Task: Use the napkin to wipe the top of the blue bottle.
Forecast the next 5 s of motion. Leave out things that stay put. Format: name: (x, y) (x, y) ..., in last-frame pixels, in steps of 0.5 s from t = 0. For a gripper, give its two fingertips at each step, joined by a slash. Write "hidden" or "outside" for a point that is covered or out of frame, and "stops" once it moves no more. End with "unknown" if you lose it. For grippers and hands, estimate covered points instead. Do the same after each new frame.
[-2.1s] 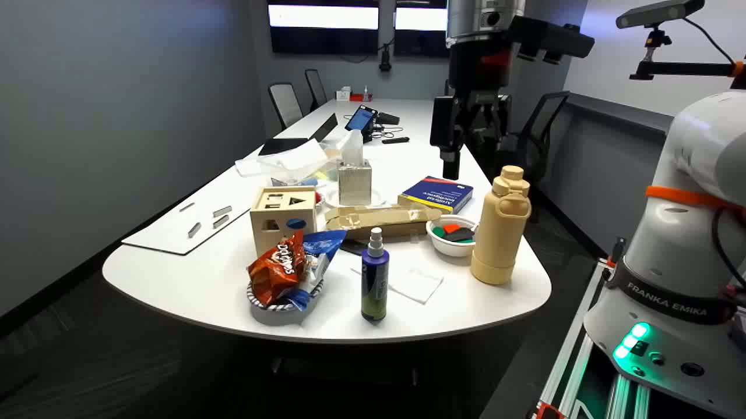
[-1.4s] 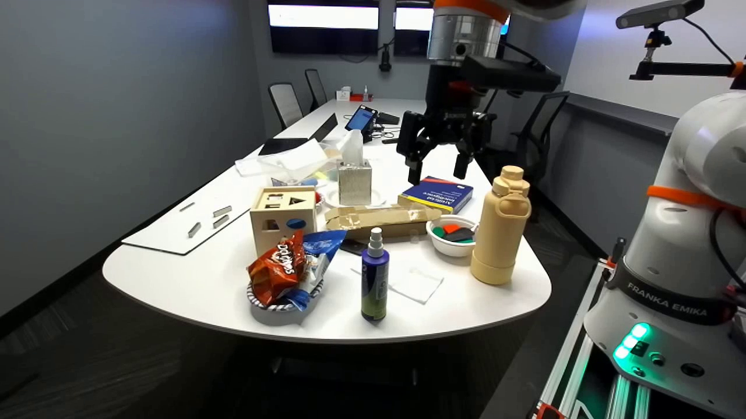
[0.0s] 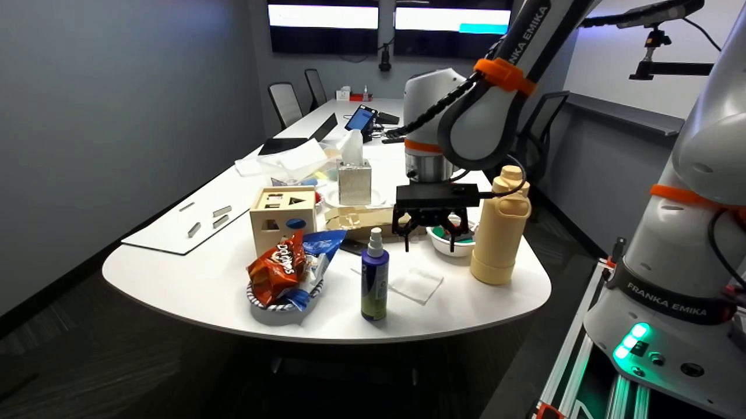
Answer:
white napkin: (400, 279) (400, 279) (400, 279) (400, 279) (396, 279) (392, 276) (385, 257) (378, 234) (378, 214) (390, 198) (403, 212)
gripper: (450, 250)/(409, 251) (442, 276)/(402, 271) (425, 278)/(387, 269) (421, 278)/(385, 268) (412, 284)/(387, 277) (400, 281)/(396, 280) (388, 273)/(388, 273) (374, 229)/(374, 229) (372, 213)/(372, 213) (386, 192)/(386, 192) (407, 211)/(407, 211)

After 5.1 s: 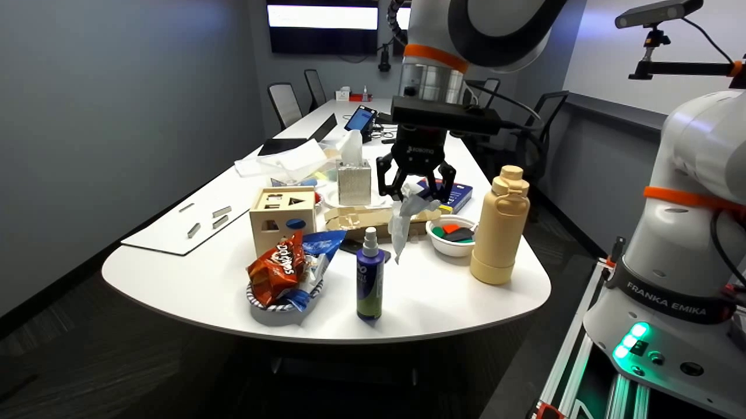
white napkin: (407, 218) (398, 221) (389, 224) (380, 227) (381, 231) (380, 233) (374, 227) (374, 231) (374, 237) (369, 229) (370, 227)
gripper: (408, 216)/(408, 216) (394, 225)/(394, 225) (384, 232)/(384, 232) (373, 222)/(373, 222) (376, 225)/(376, 225) (377, 229)/(377, 229) (364, 219)/(364, 219) (369, 234)/(369, 234) (366, 233)/(366, 233) (354, 224)/(354, 224) (357, 228)/(357, 228)

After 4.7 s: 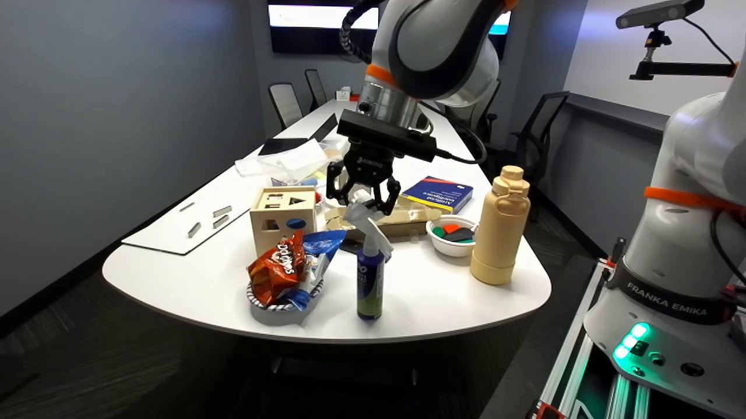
white napkin: (367, 226) (372, 228) (375, 223) (383, 223) (393, 235) (388, 244) (378, 240) (378, 243) (377, 242) (374, 239) (374, 189)
gripper: (352, 222)/(352, 222) (358, 229)/(358, 229) (357, 215)/(357, 215) (378, 218)/(378, 218) (390, 237)/(390, 237) (381, 242)/(381, 242) (367, 233)/(367, 233) (367, 234)/(367, 234) (373, 245)/(373, 245) (364, 232)/(364, 232) (365, 186)/(365, 186)

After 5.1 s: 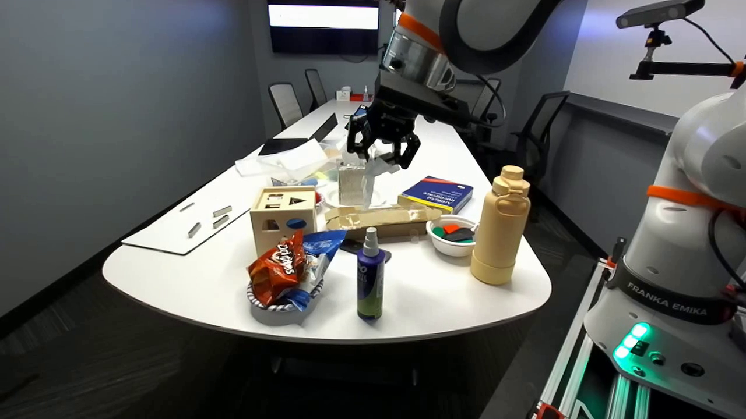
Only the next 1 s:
white napkin: (374, 175) (407, 194) (425, 235)
gripper: (368, 174)/(368, 174) (402, 195)/(402, 195) (420, 235)/(420, 235)

